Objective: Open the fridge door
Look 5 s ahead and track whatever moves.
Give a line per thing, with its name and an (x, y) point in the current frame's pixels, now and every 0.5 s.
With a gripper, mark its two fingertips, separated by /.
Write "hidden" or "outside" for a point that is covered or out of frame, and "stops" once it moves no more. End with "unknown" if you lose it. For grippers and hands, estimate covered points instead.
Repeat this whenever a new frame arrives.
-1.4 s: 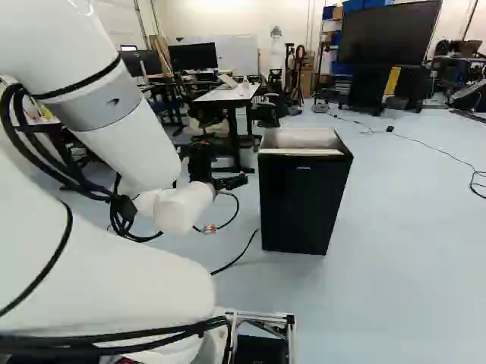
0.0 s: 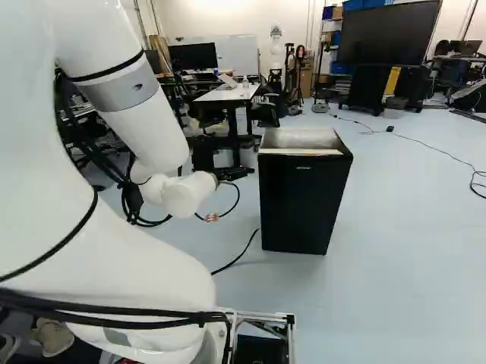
robot's right gripper: (210, 168)/(242, 168) (211, 164)/(242, 164) (215, 165)/(244, 168) (220, 167)/(248, 171) (228, 166)/(254, 172) (238, 163)/(262, 171) (247, 161)/(270, 171) (251, 158)/(273, 169) (248, 158)/(268, 170) (246, 155)/(264, 169) (250, 154)/(266, 169)

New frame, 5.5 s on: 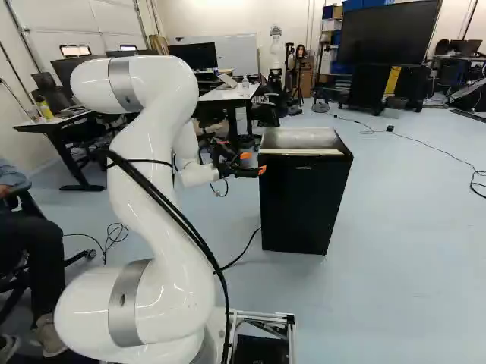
black mini fridge door: (301, 202) (301, 202) (301, 202) (301, 202) (301, 202) (301, 202) (301, 204) (305, 211) (309, 219) (314, 225) (316, 227)
robot's right gripper: (251, 156)/(267, 168) (251, 156)/(267, 168) (253, 156)/(269, 167) (256, 156)/(272, 168) (259, 156)/(274, 168) (261, 156)/(276, 168) (267, 159)/(282, 173) (274, 171)/(287, 187) (281, 187)/(291, 206) (285, 198)/(291, 221) (288, 204)/(289, 229)

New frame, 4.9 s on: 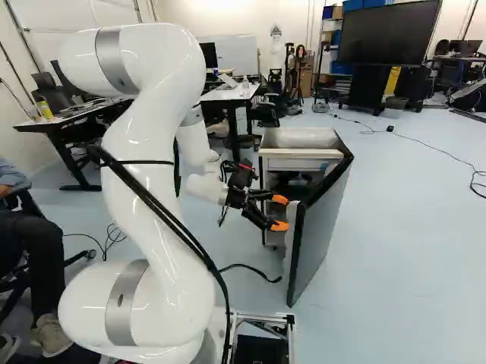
black mini fridge door: (316, 227) (317, 227) (317, 227) (317, 228) (320, 229) (328, 233) (330, 234) (330, 234) (331, 234) (338, 236) (350, 239)
robot's right gripper: (287, 204)/(289, 229) (289, 204)/(288, 229) (292, 198)/(287, 224) (304, 194)/(297, 220) (321, 196)/(311, 223) (333, 199)/(321, 226) (334, 196)/(324, 223) (334, 188)/(329, 215) (338, 180)/(337, 207) (352, 179)/(351, 206) (366, 181)/(363, 210)

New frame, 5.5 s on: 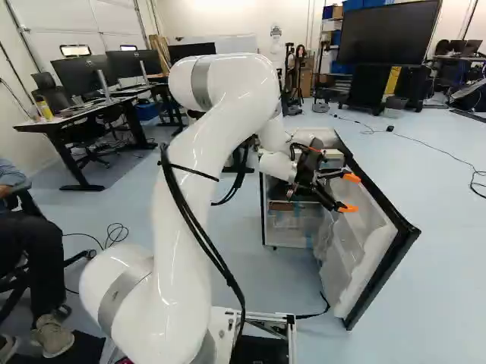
robot's right gripper: (360, 183)/(358, 211) (345, 183)/(348, 210) (331, 185)/(337, 211) (323, 187)/(332, 212) (322, 185)/(331, 210) (316, 179)/(329, 203) (305, 171)/(323, 192) (287, 162)/(310, 181) (262, 159)/(289, 172) (239, 161)/(270, 169) (223, 167)/(255, 171)

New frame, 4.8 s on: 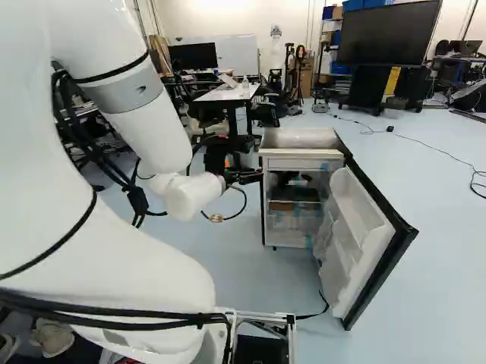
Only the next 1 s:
robot's right gripper: (229, 164)/(260, 170) (216, 170)/(249, 172) (210, 173)/(243, 174)

